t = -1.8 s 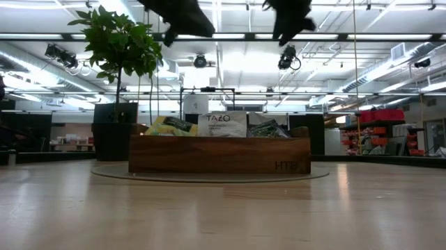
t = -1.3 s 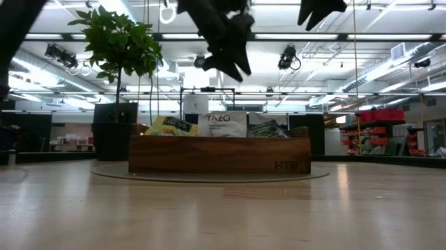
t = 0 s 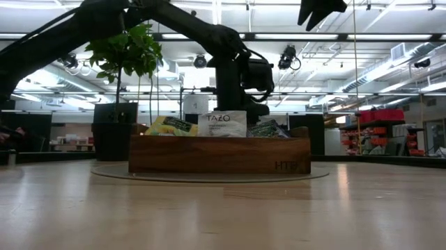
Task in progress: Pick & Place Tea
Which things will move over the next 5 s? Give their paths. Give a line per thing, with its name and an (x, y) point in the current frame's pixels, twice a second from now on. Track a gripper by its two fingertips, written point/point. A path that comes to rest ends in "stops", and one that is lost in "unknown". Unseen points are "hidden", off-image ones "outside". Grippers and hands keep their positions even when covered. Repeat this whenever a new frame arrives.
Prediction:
dark green tea packet: hidden hidden hidden hidden hidden (234, 40) (237, 35) (243, 26) (249, 17) (253, 12) (256, 12)
robot's left gripper: (222, 153)/(241, 152) (221, 164)/(241, 164) (225, 164)/(237, 164) (228, 163)/(232, 164) (229, 147)/(231, 147) (237, 88)/(239, 87) (245, 7)/(247, 6) (253, 12)/(254, 12) stops
robot's right gripper: (299, 25)/(307, 31) (299, 25)/(306, 31) (298, 25)/(306, 30) (298, 25)/(306, 30) (298, 25)/(306, 30) (300, 28)/(307, 32) (295, 16)/(301, 24) outside/(271, 12) outside/(259, 19) (247, 4)/(253, 19) (249, 13)/(249, 13)

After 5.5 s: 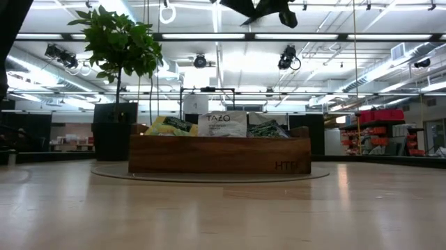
dark green tea packet: (259, 11) (277, 23) (282, 13) (286, 3) hidden hidden hidden hidden hidden hidden (236, 8)
robot's left gripper: (252, 13)/(255, 12) (242, 11)/(249, 5) (240, 3)/outside outside outside outside outside outside outside outside (228, 2)/(228, 2)
robot's right gripper: (252, 17)/(252, 17) (269, 16)/(269, 16) outside outside outside outside outside outside outside outside outside/(238, 4)

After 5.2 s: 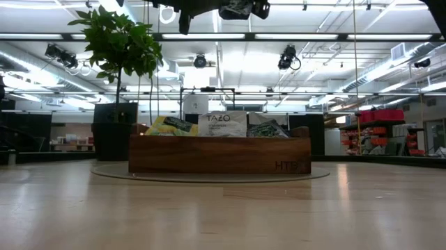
dark green tea packet: (236, 8) (240, 12) (249, 22) (261, 46) (264, 79) (268, 102) (271, 118) (273, 131) (270, 131) (269, 135) (270, 137)
robot's left gripper: (228, 2)/(228, 2) (228, 3)/(228, 2) (223, 22)/(225, 15) (209, 18)/(211, 11) (195, 14)/(198, 7) (194, 17)/(196, 9) stops
robot's right gripper: outside/(239, 1) outside (261, 8)/(261, 8) (260, 33)/(260, 33) (259, 62)/(259, 62) (268, 91)/(268, 91) (270, 109)/(270, 109) (274, 117)/(274, 117) (272, 113)/(269, 115) (269, 109)/(266, 111) (282, 113)/(279, 117)

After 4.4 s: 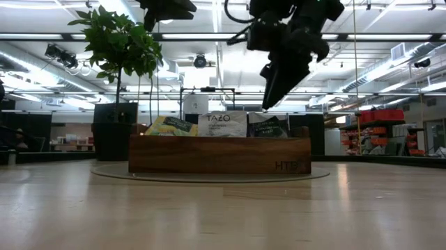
robot's left gripper: (194, 17)/(196, 10) (194, 17)/(196, 10) (194, 17)/(196, 10) (177, 12)/(179, 7) (161, 2)/(161, 2) (144, 26)/(144, 26) (123, 24)/(123, 24) (118, 35)/(118, 35) (119, 39)/(119, 39) (121, 45)/(120, 44) (122, 64)/(122, 64)
robot's right gripper: (269, 104)/(264, 107) (278, 113)/(276, 116) (276, 105)/(274, 108) (307, 55)/(306, 59) (331, 35)/(331, 35) (332, 35)/(332, 35) (330, 37)/(330, 38) (321, 39)/(321, 40) (320, 40)/(320, 40) (319, 38)/(319, 38) (337, 46)/(338, 46)

